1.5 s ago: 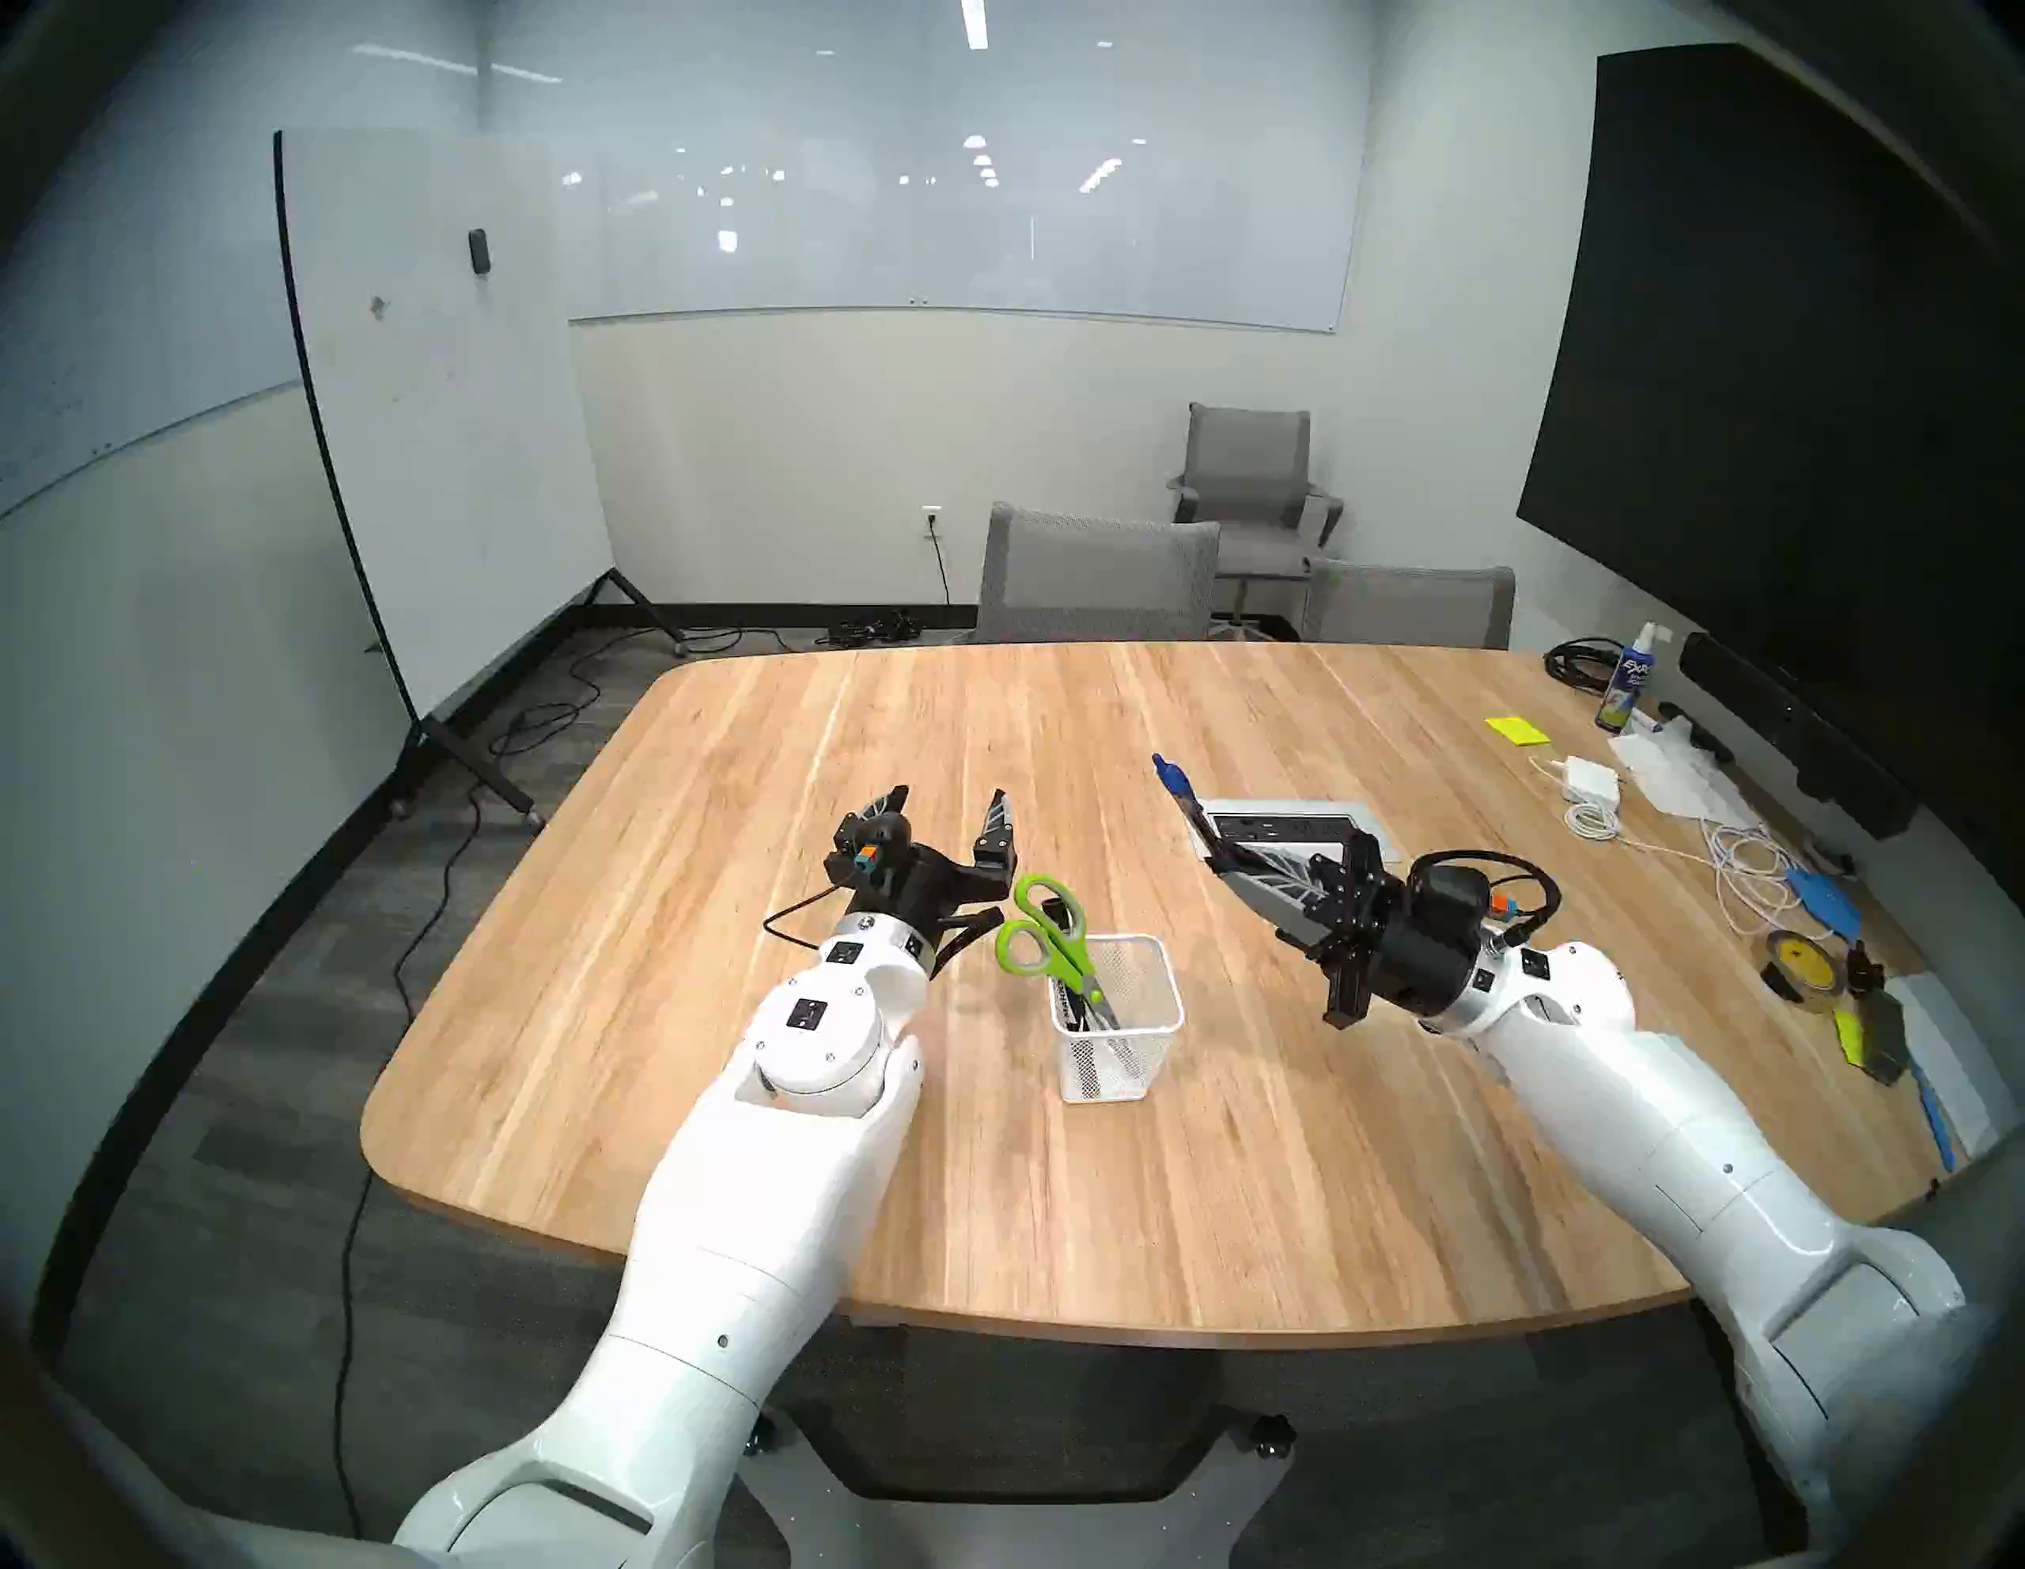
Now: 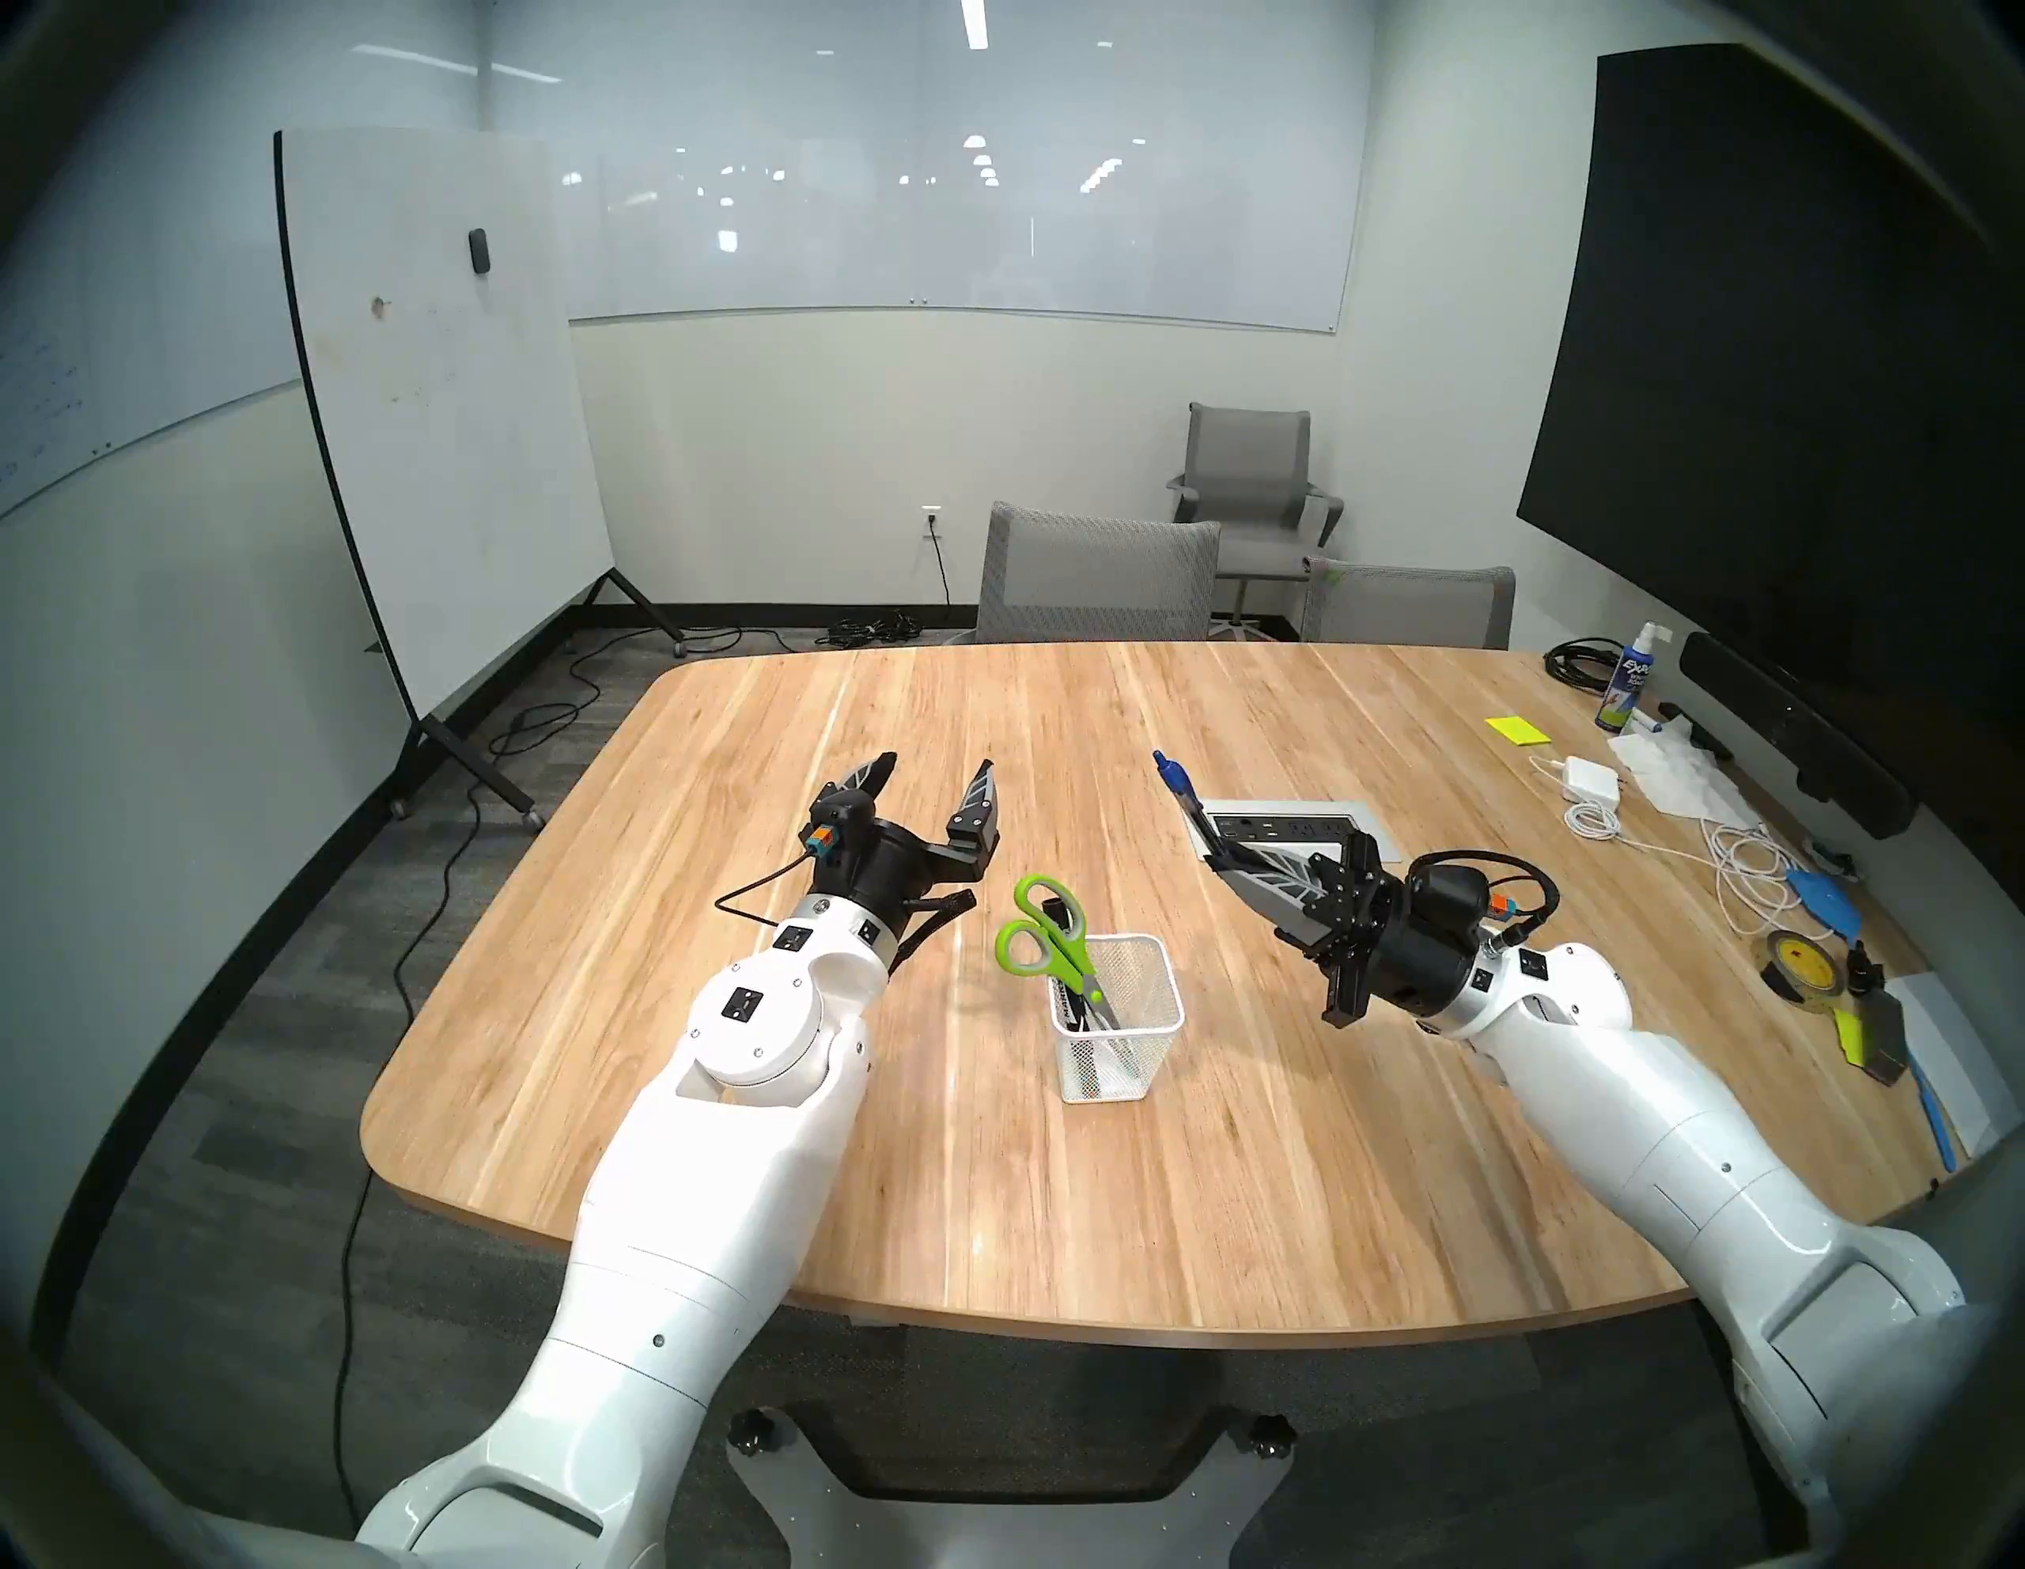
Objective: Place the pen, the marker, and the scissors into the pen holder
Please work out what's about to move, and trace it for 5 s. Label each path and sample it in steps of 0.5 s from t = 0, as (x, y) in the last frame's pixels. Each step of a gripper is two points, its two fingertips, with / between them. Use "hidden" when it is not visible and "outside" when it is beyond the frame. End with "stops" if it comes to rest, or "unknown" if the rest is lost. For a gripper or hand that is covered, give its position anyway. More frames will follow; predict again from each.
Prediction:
robot's left gripper: (901, 750)/(988, 758) (911, 751)/(997, 759) (935, 744)/(1022, 753) (925, 738)/(1010, 748) (954, 739)/(1039, 752) (967, 730)/(1052, 742) (986, 735)/(1074, 749) (997, 735)/(1083, 749) (1003, 727)/(1089, 741) (1015, 722)/(1101, 740) (1035, 722)/(1121, 744)

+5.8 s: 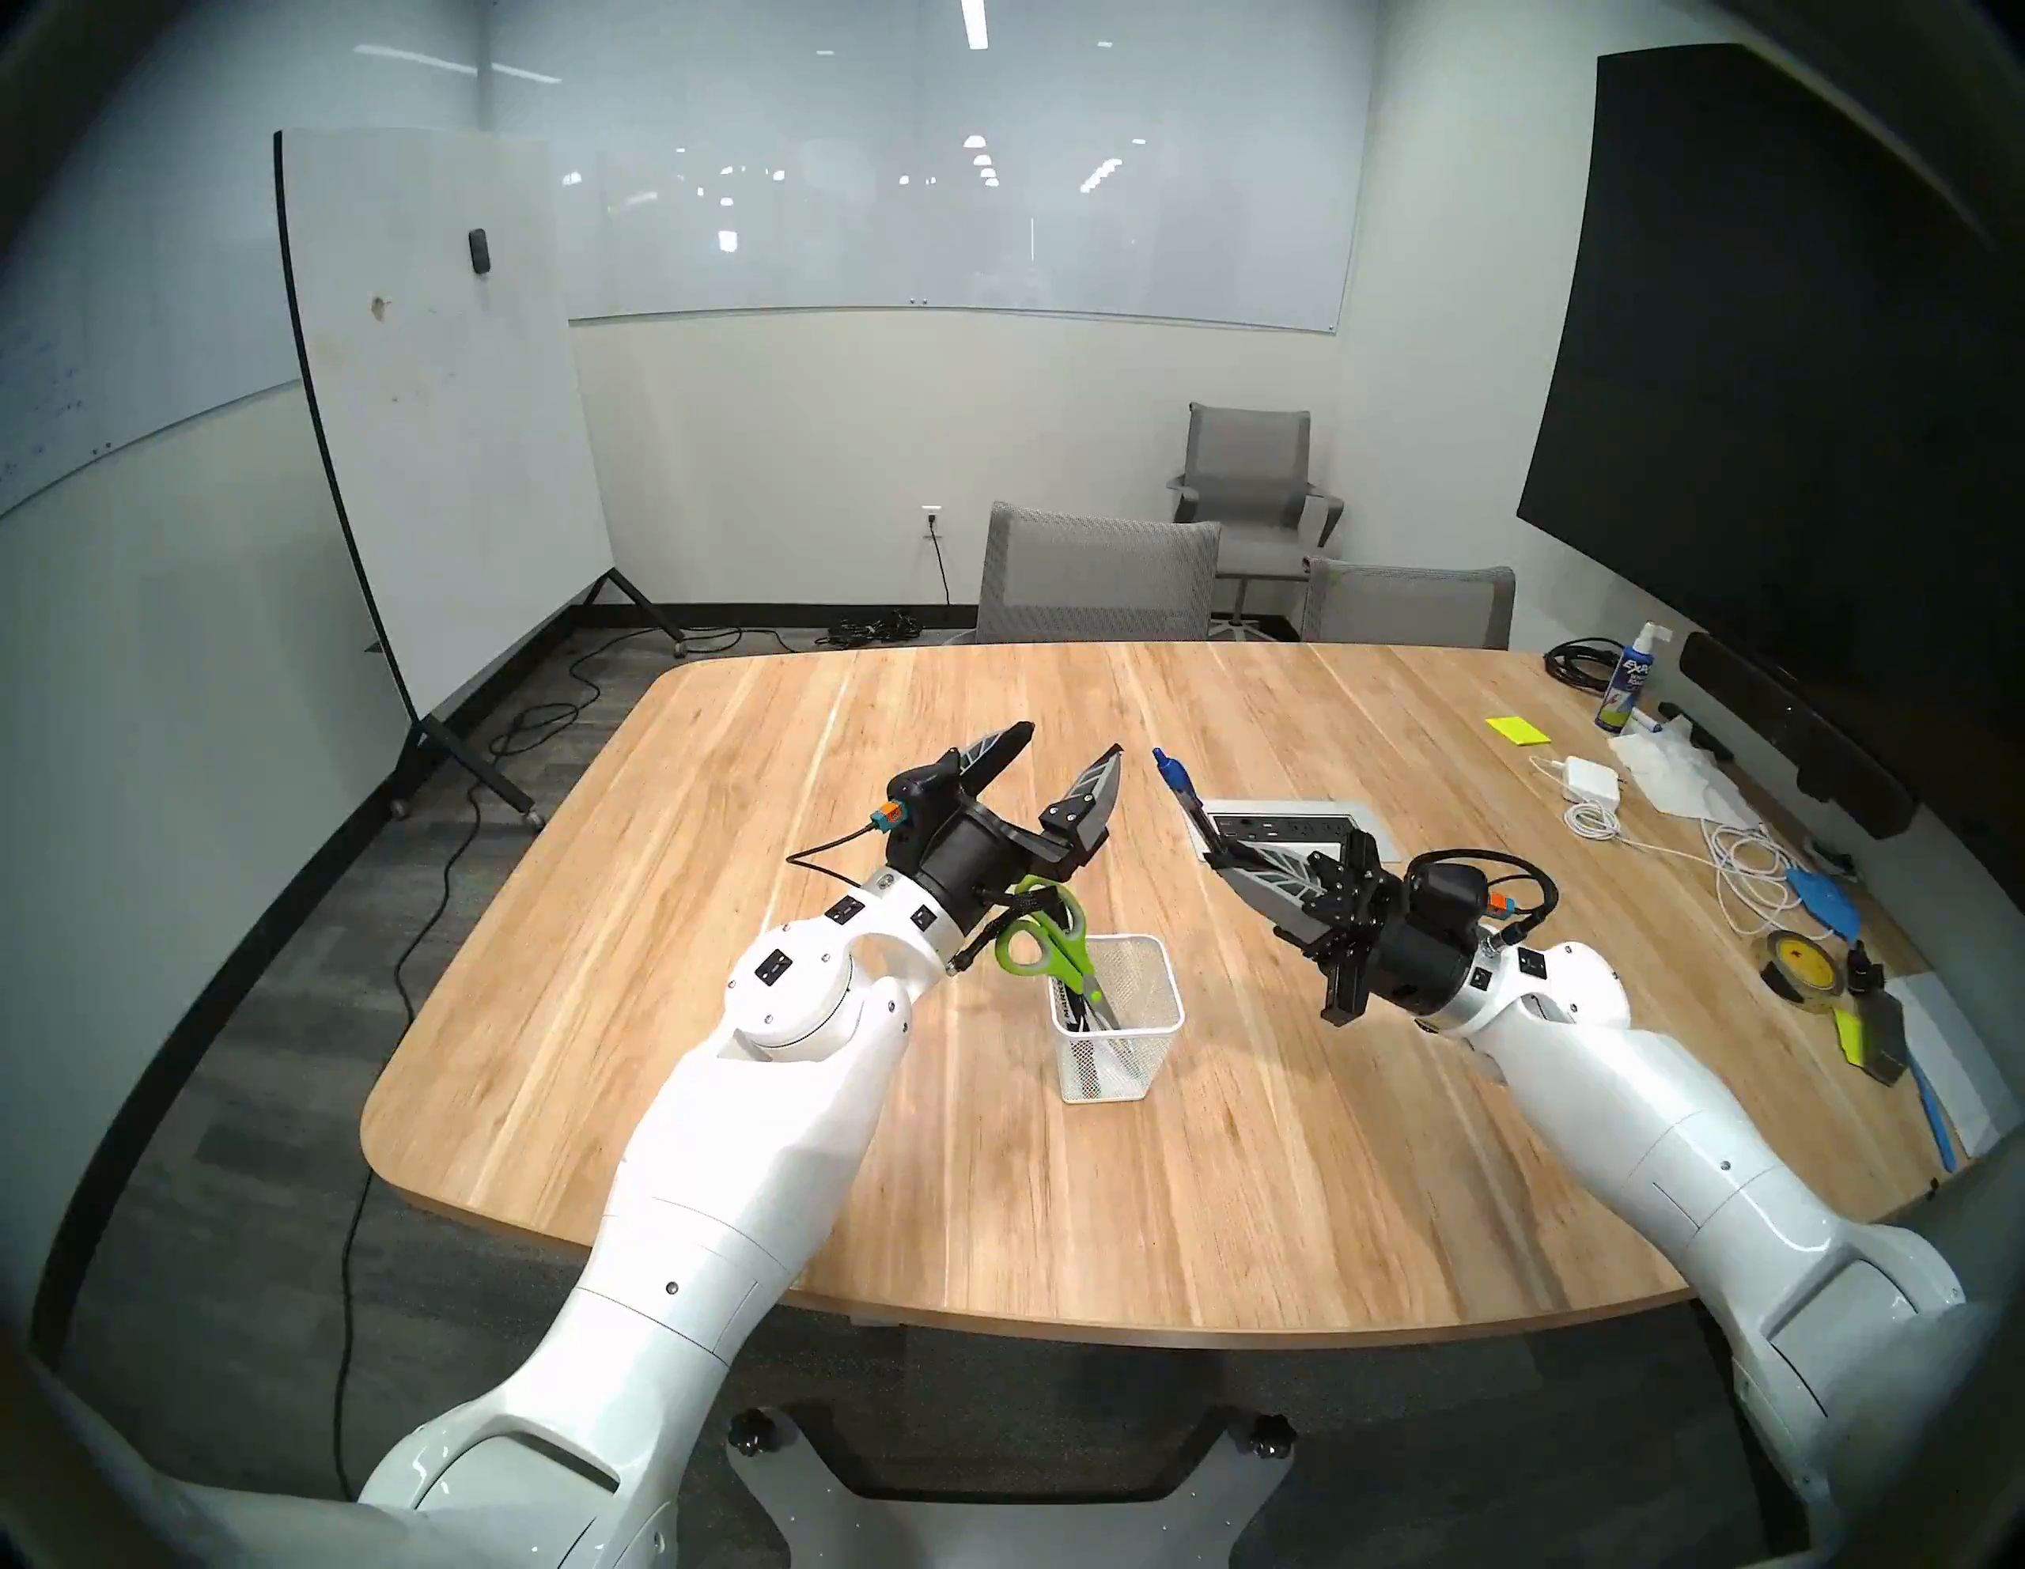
blue-capped pen: (1193, 813) (1193, 813) (1193, 813) (1193, 813) (1193, 813) (1194, 812) (1197, 808) (1181, 820) (1152, 839) (1131, 849) (1127, 823)
robot's right gripper: (1218, 854)/(1217, 857) (1218, 854)/(1217, 857) (1218, 854)/(1217, 857) (1218, 854)/(1217, 857) (1218, 854)/(1218, 857) (1218, 854)/(1218, 857) (1226, 846)/(1225, 849) (1206, 865)/(1205, 868) (1183, 874)/(1183, 877) (1151, 877)/(1150, 879) (1131, 853)/(1130, 856)

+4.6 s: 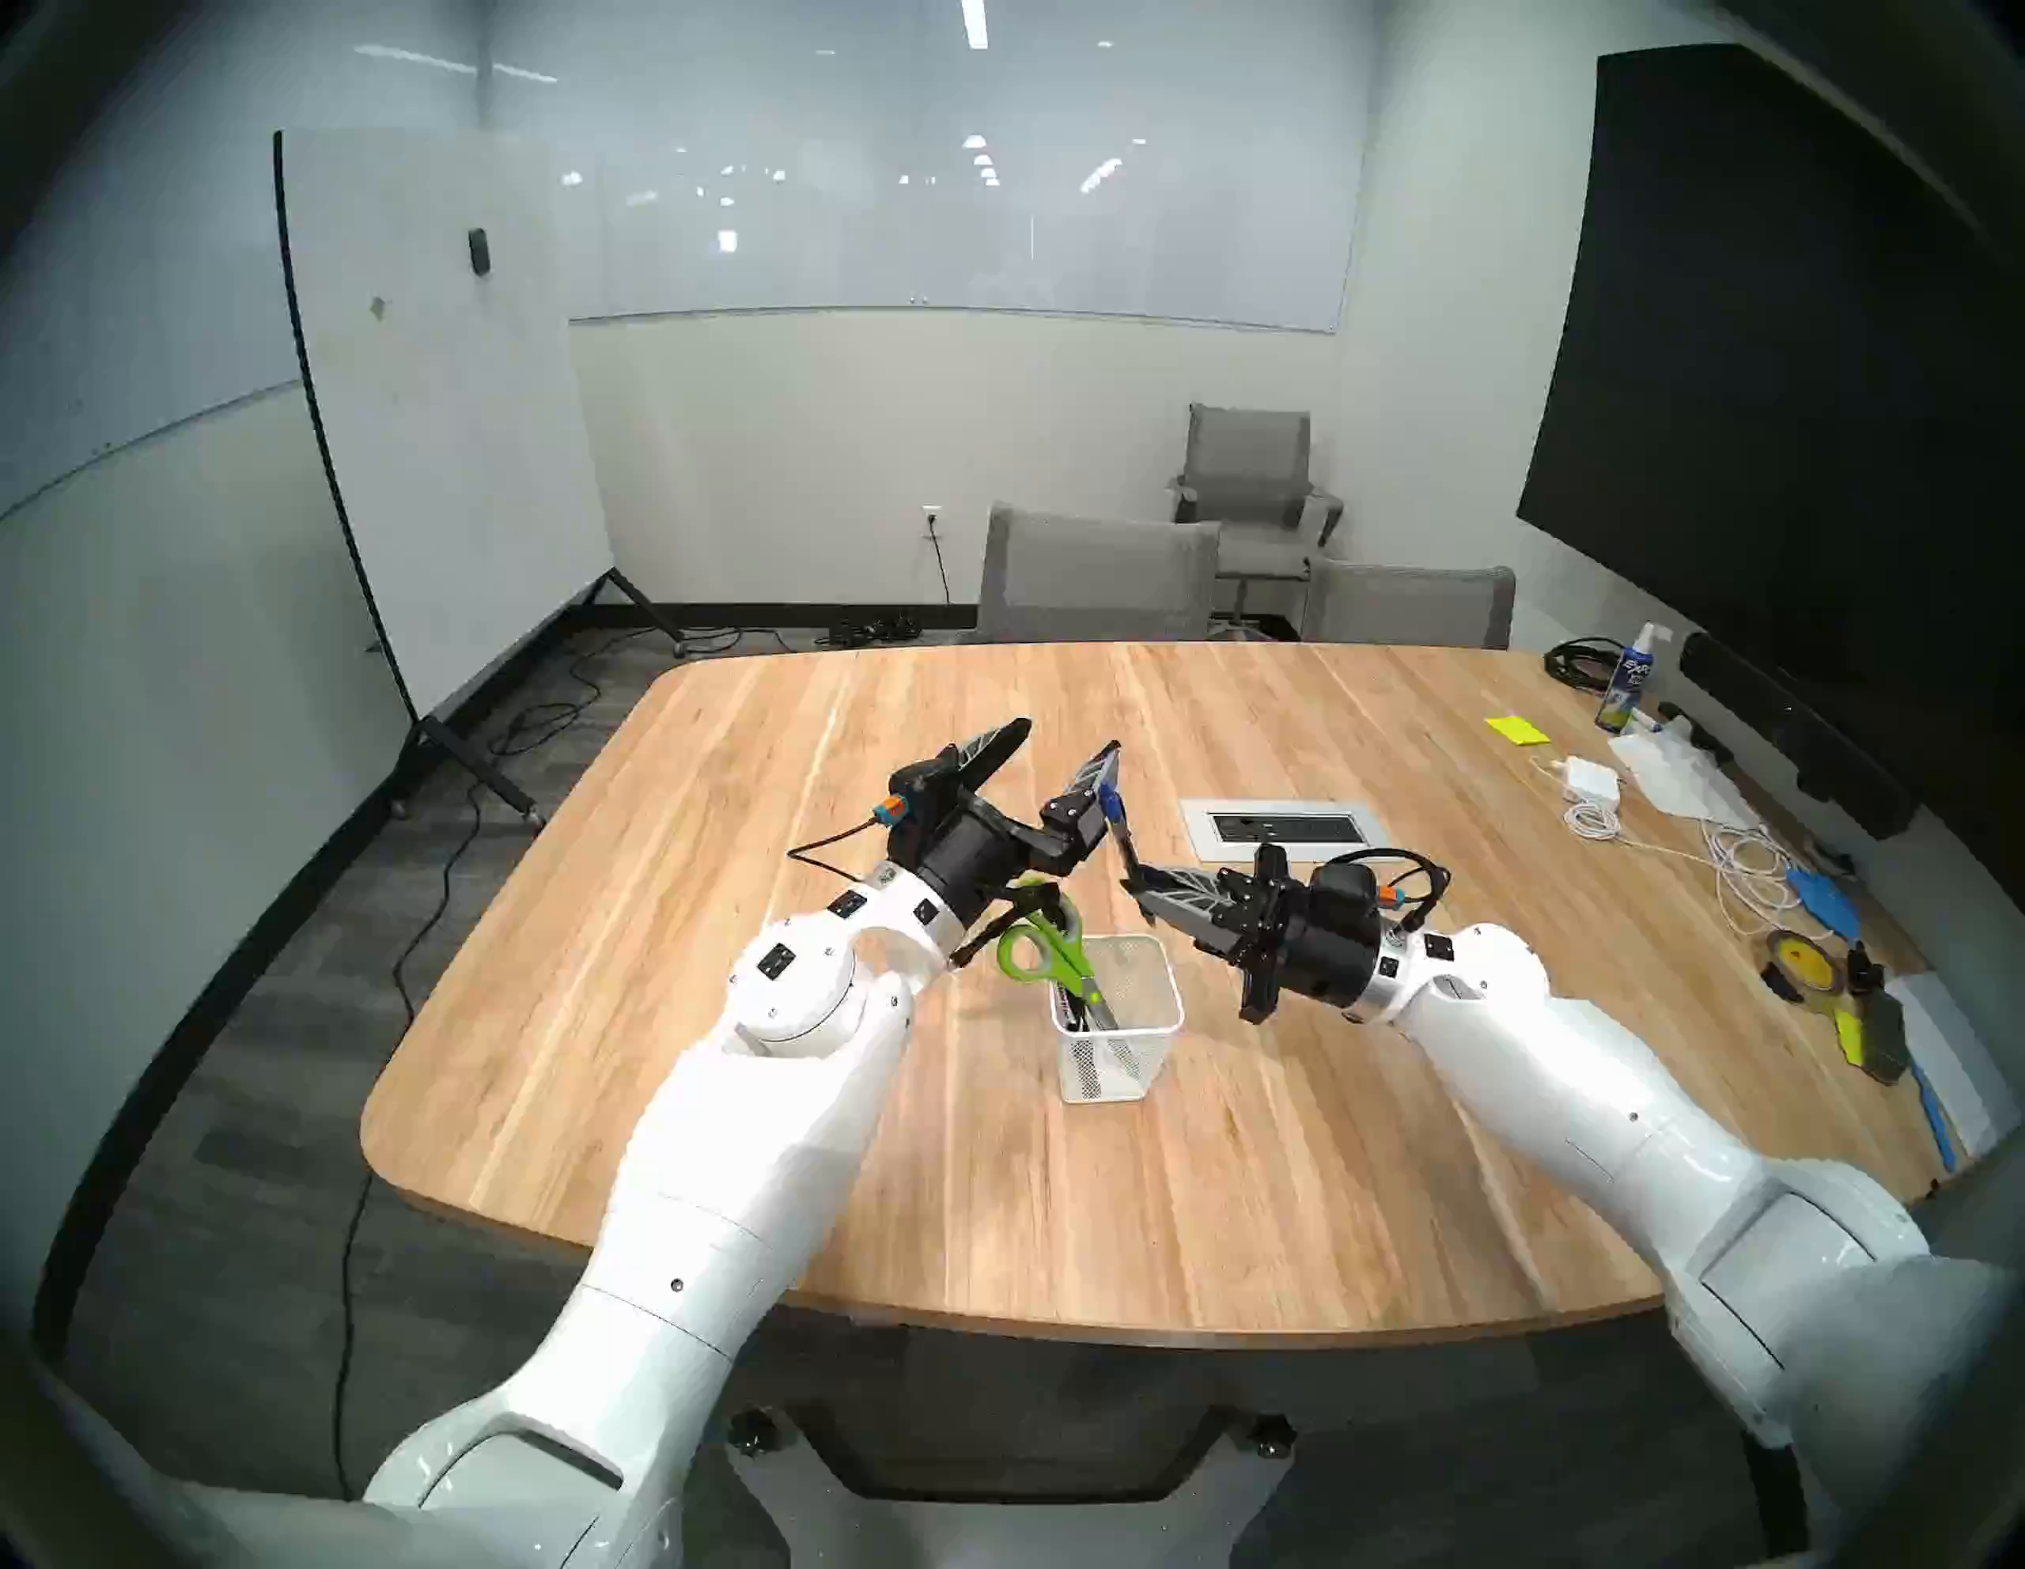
blue-capped pen: (1127, 851) (1127, 816) (1149, 807) (1155, 810) (1166, 815) (1177, 819) (1183, 826) (1193, 835) (1200, 843) (1205, 848) (1218, 845)
robot's left gripper: (1035, 716)/(1116, 738) (1035, 718)/(1116, 740) (1021, 719)/(1107, 741) (1002, 724)/(1094, 743) (987, 723)/(1083, 734) (987, 714)/(1087, 728) (995, 718)/(1094, 743) (1004, 717)/(1102, 745) (996, 716)/(1092, 748) stops
robot's right gripper: (1139, 879)/(1138, 882) (1135, 847)/(1135, 851) (1157, 837)/(1156, 840) (1165, 839)/(1165, 842) (1175, 845)/(1174, 849) (1187, 848)/(1186, 851) (1192, 854)/(1192, 858) (1205, 864)/(1204, 867) (1210, 872)/(1209, 874) stops

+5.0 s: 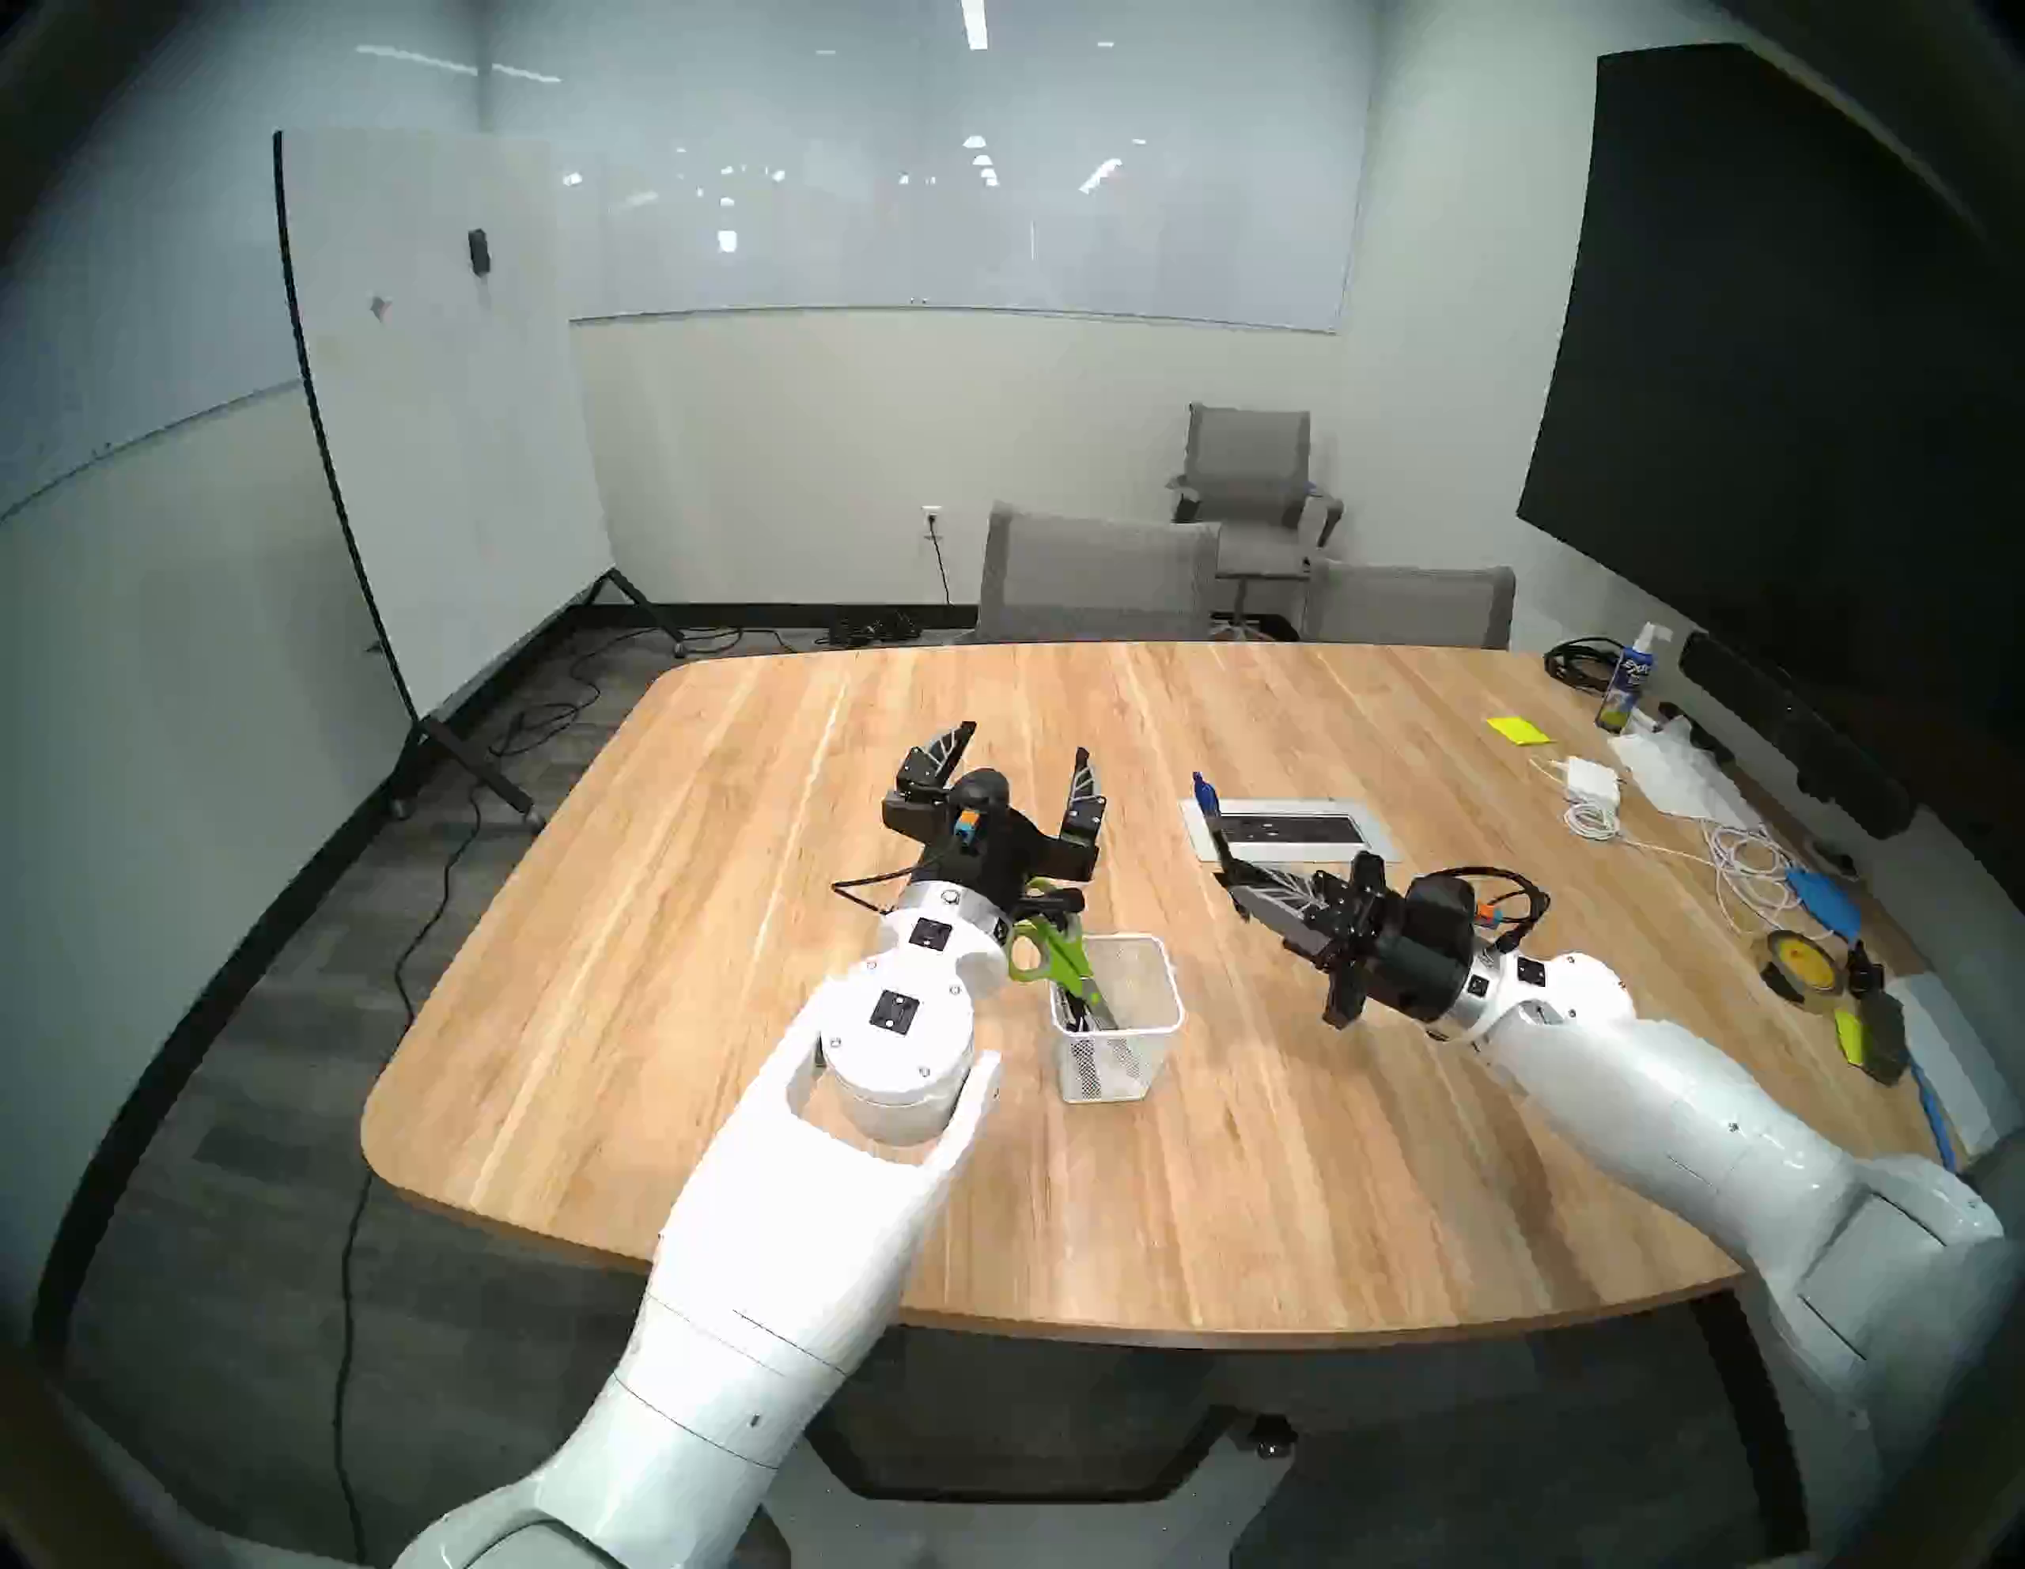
blue-capped pen: (1218, 845) (1259, 845) (1268, 829) (1273, 829) (1261, 831) (1229, 844) (1187, 859) (1162, 860) (1141, 875) (1124, 890) (1111, 903)
robot's left gripper: (981, 719)/(1081, 745) (981, 719)/(1081, 743) (1057, 686)/(1166, 720) (829, 663)/(936, 672) (702, 679)/(810, 678) stops
robot's right gripper: (1224, 874)/(1223, 877) (1265, 877)/(1264, 880) (1274, 852)/(1273, 855) (1284, 862)/(1283, 865) (1282, 863)/(1281, 866) (1234, 875)/(1233, 879) (1198, 892)/(1197, 895) (1174, 890)/(1173, 893) (1155, 902)/(1155, 905) (1137, 916)/(1136, 920) (1122, 931)/(1121, 934)

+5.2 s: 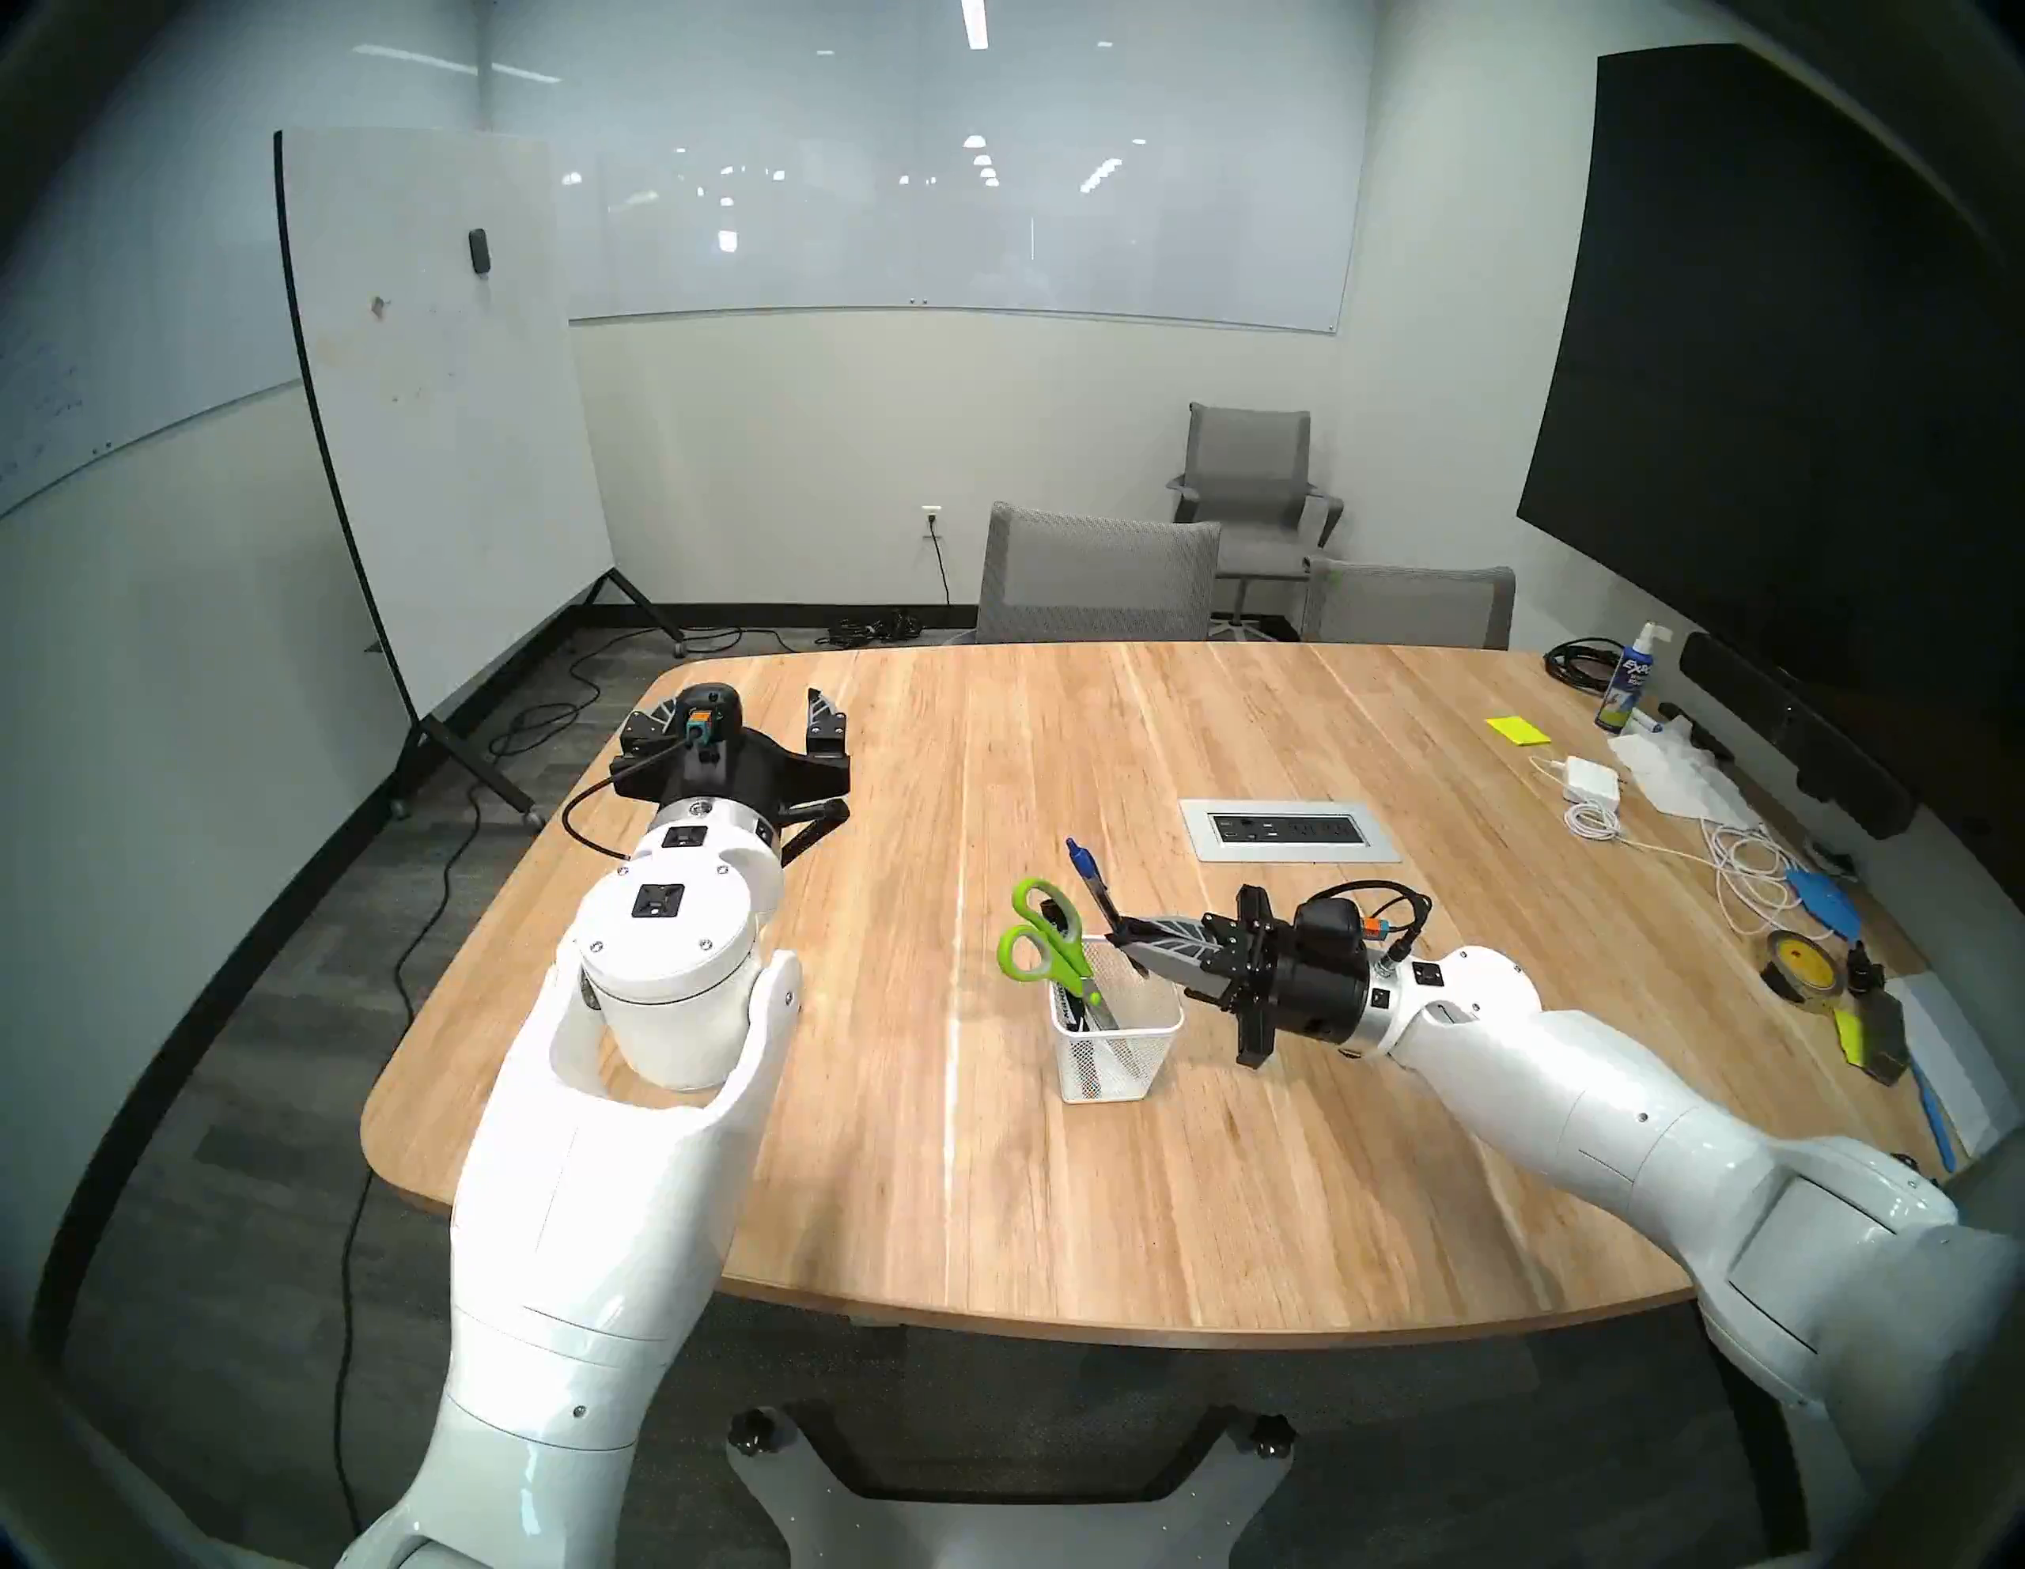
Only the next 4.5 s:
blue-capped pen: (1107, 908) (1107, 916) (1107, 941) (1114, 967) (1116, 1001) (1106, 1019) (1097, 1037) stops
robot's right gripper: (1119, 933)/(1119, 936) (1120, 940)/(1120, 942) (1120, 966)/(1120, 969) (1130, 975)/(1130, 978) (1127, 962)/(1128, 990) (1120, 891)/(1122, 981) (1172, 829)/(1163, 910) (1210, 807)/(1193, 875) (1243, 770)/(1215, 836) (1250, 766)/(1219, 832)

